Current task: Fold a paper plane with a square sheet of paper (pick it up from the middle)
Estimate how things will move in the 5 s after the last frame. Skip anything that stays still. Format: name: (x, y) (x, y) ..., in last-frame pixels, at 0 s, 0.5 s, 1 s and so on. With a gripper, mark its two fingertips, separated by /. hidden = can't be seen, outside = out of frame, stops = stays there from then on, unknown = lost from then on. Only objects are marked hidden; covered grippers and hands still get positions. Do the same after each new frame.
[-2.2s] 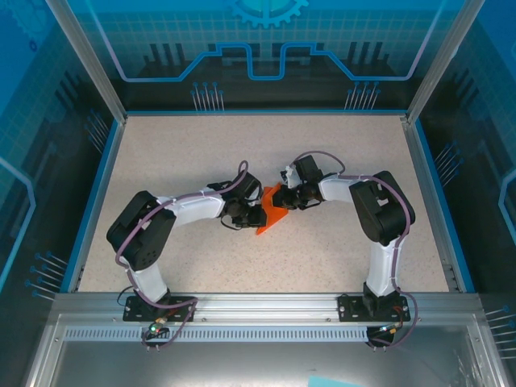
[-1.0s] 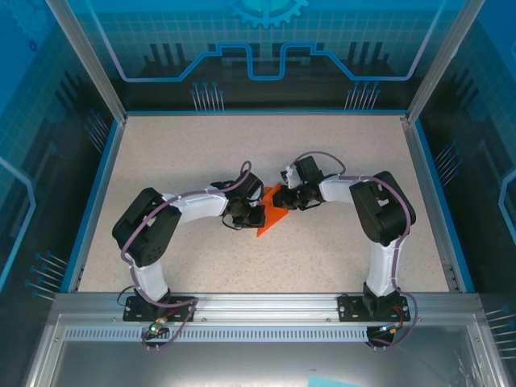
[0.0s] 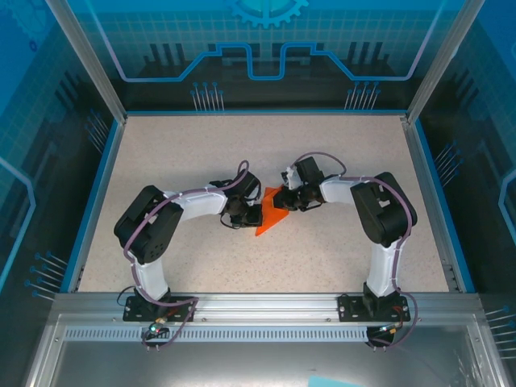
robot's right gripper: (273, 206)/(275, 206) (274, 207)/(275, 208) (265, 212)/(266, 213) (267, 215)/(267, 215) (267, 215)/(267, 215) (267, 215)/(267, 215) (268, 215)/(268, 215) (269, 215)/(270, 215) (270, 222)/(271, 222) (269, 220)/(270, 220) (264, 208)/(265, 208)

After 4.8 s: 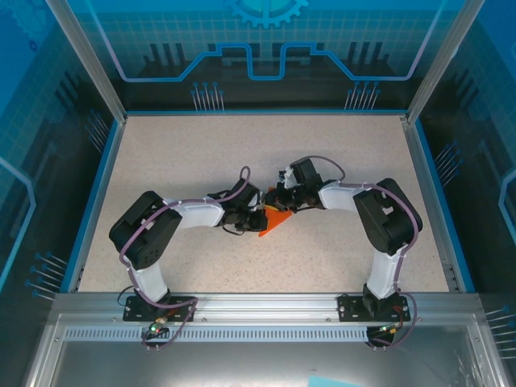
robot's left gripper: (264, 228)/(265, 228) (264, 228)/(265, 228) (264, 228)/(265, 228) (264, 228)/(265, 228) (263, 228)/(264, 228) (263, 229)/(264, 229) (263, 230)/(265, 230) (262, 232)/(264, 232) (263, 238)/(265, 239) (260, 245)/(262, 245) (259, 245)/(262, 245)
robot's right gripper: (264, 204)/(265, 205) (266, 208)/(267, 209) (272, 199)/(273, 200) (275, 194)/(276, 194) (283, 187)/(284, 188) (295, 177)/(296, 177) (271, 201)/(272, 202) (272, 206)/(273, 207) stops

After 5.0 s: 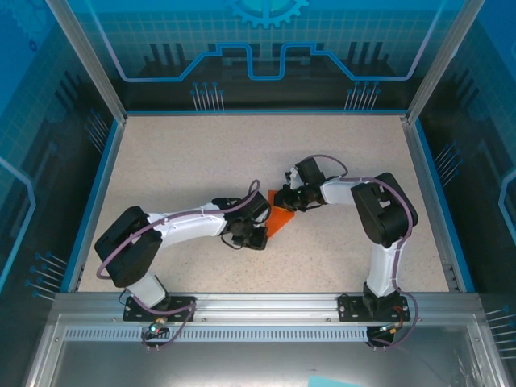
orange folded paper: (278, 212) (278, 212) (279, 212) (279, 211) (279, 209) (278, 207) (279, 205) (279, 203) (279, 200) (279, 198) (279, 194)
robot's left gripper: (259, 245)/(261, 246) (264, 221)/(269, 221) (263, 220)/(267, 220) (263, 221)/(266, 221) (266, 217)/(266, 217) (267, 213)/(267, 213) (269, 208)/(269, 208) (267, 210)/(267, 210) (268, 206)/(268, 206) (264, 207)/(269, 205) (251, 210)/(266, 199)
robot's right gripper: (274, 205)/(275, 206) (280, 196)/(285, 199) (279, 206)/(285, 210) (275, 204)/(281, 208) (274, 203)/(280, 207) (275, 204)/(282, 209) (273, 195)/(278, 200) (274, 196)/(278, 201) (273, 196)/(276, 199) (276, 198)/(276, 198) (278, 189)/(278, 189)

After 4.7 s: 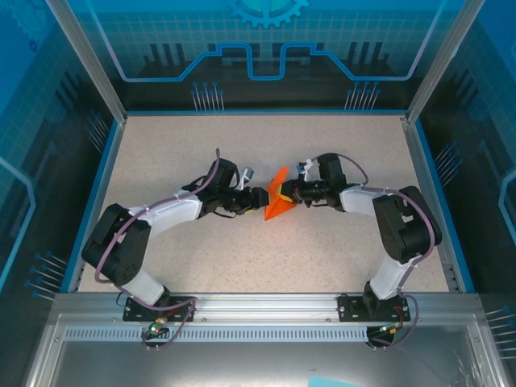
orange folded paper: (279, 197) (280, 192) (280, 187) (280, 185) (279, 185) (274, 179) (267, 170) (259, 161) (271, 194) (279, 214) (281, 215)
robot's left gripper: (259, 207)/(270, 202) (253, 217)/(266, 201) (266, 212)/(275, 196) (272, 204)/(276, 196) (272, 201)/(275, 197) (271, 202)/(272, 200) (270, 198)/(270, 197) (252, 184)/(252, 184) (260, 209)/(260, 209) (268, 228)/(268, 230) (270, 233)/(273, 247)
robot's right gripper: (277, 193)/(277, 193) (278, 186)/(278, 186) (278, 182)/(278, 182) (278, 181)/(278, 181) (278, 182)/(278, 182) (277, 182)/(278, 183) (281, 184)/(284, 187) (300, 181)/(304, 185) (310, 178)/(315, 182) (302, 180)/(307, 184) (288, 192)/(293, 197)

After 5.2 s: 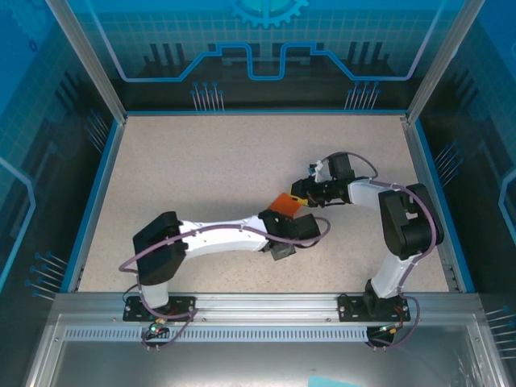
robot's left gripper: (276, 229)/(282, 246) (251, 210)/(265, 217) (255, 230)/(261, 232) (260, 239)/(263, 240) (263, 241)/(265, 242) (265, 239)/(268, 240) (253, 231)/(261, 231) (262, 229)/(268, 228) (269, 224)/(271, 224) stops
robot's right gripper: (288, 194)/(293, 198) (289, 197)/(294, 201) (287, 200)/(292, 203) (273, 212)/(275, 213) (271, 225)/(272, 226) (277, 232)/(278, 232) (278, 233)/(279, 233) (278, 233)/(278, 233) (279, 233)/(279, 233) (280, 232)/(281, 233) (283, 233)/(284, 233)

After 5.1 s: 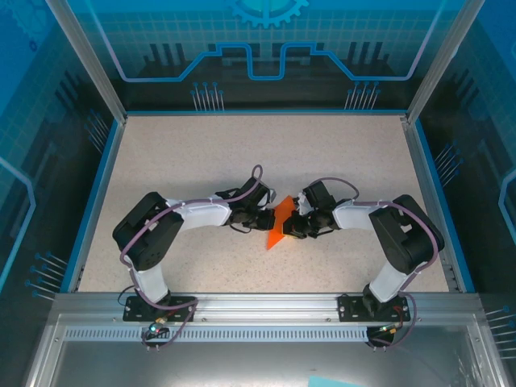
robot's left gripper: (271, 224)/(271, 225) (276, 226)/(278, 226) (277, 227)/(278, 228) (277, 229)/(279, 229) (278, 228)/(280, 229) (280, 229)/(281, 229) (282, 231)/(284, 232) stops

